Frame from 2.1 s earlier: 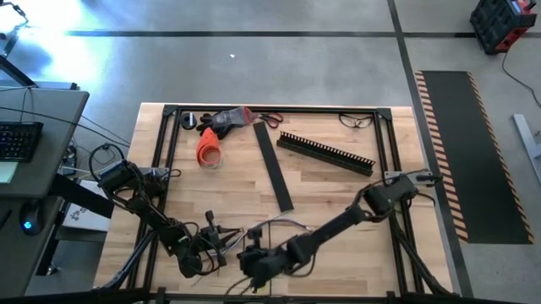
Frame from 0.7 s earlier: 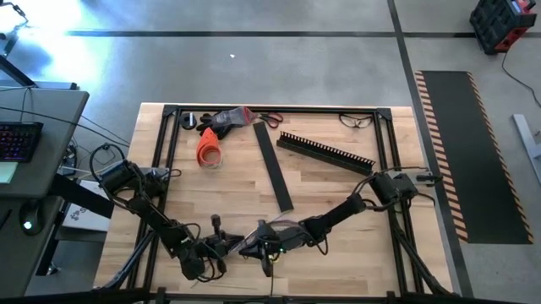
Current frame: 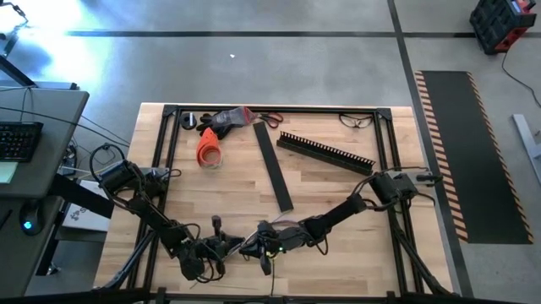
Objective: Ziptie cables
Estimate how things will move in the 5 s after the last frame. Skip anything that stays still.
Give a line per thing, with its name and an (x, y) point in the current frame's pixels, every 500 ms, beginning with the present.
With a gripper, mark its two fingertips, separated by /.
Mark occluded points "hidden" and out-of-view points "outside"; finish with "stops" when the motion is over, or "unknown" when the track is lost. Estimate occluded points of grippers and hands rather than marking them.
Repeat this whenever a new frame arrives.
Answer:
bundle of thin cables: (252, 234) (252, 234) (252, 234) (253, 235) (253, 235) (256, 235) (258, 234) (263, 235) stops
black zip tie: (273, 258) (273, 258) (274, 258) (274, 258) (272, 258) (298, 247) (291, 254) stops
robot's left gripper: (243, 240)/(243, 240) (243, 240)/(243, 240) (243, 240)/(243, 240) (243, 241)/(243, 241) (245, 243)/(245, 243) (243, 242)/(243, 242) (244, 239)/(244, 239) (252, 241)/(252, 241) (258, 247)/(258, 247) stops
robot's right gripper: (239, 251)/(239, 251) (239, 249)/(239, 249) (240, 249)/(240, 249) (241, 248)/(241, 248) (240, 247)/(240, 247) (249, 247)/(249, 247) (255, 249)/(256, 240) (259, 251)/(262, 242) (260, 257)/(263, 247) (258, 255)/(261, 246) (261, 249)/(261, 248)

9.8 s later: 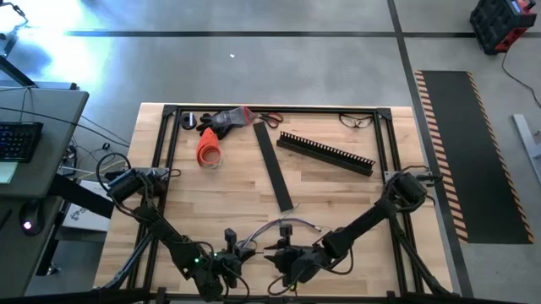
black zip tie: (253, 248) (253, 249) (253, 248) (252, 248) (246, 242) (245, 238) (248, 238) (249, 240) (250, 241) stops
robot's left gripper: (255, 252)/(255, 252) (255, 253)/(255, 253) (255, 253)/(255, 253) (255, 251)/(255, 254) (248, 241)/(248, 246) (250, 239)/(249, 244) stops
robot's right gripper: (264, 255)/(263, 249) (257, 258)/(257, 246) (257, 254)/(257, 250) (255, 253)/(255, 253) (252, 245)/(252, 245) (248, 241)/(248, 241) (250, 241)/(250, 241) (273, 246)/(273, 246) (253, 257)/(253, 250) (251, 246)/(251, 240) (256, 244)/(256, 244)

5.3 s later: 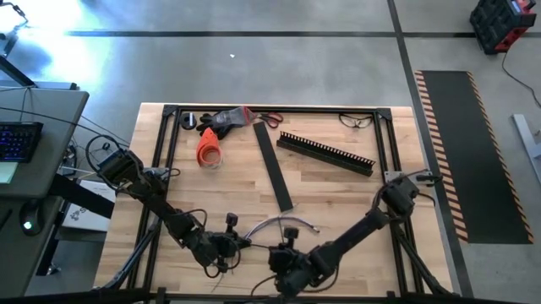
black zip tie: (258, 245) (273, 249) (276, 250) (276, 250) (276, 250) (276, 250) (276, 250) (273, 252) (270, 255) (274, 249) (273, 249)
robot's right gripper: (269, 249)/(269, 249) (301, 259)/(301, 259) (332, 264)/(332, 264) (293, 275)/(295, 268) (257, 249)/(258, 239) (252, 249)/(252, 240) (252, 246)/(253, 240) (255, 246)/(255, 246) (274, 259)/(274, 259) (289, 254)/(291, 245) (249, 254)/(250, 243)

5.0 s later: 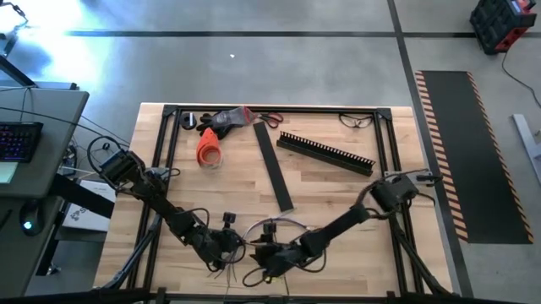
robot's right gripper: (249, 254)/(250, 243) (246, 246)/(247, 242) (246, 244)/(246, 244) (244, 248)/(244, 242) (244, 245)/(244, 244) (257, 251)/(257, 251) (261, 252)/(262, 249) (258, 255)/(260, 245) (247, 251)/(249, 241) (246, 249)/(247, 243) (243, 248)/(244, 240)

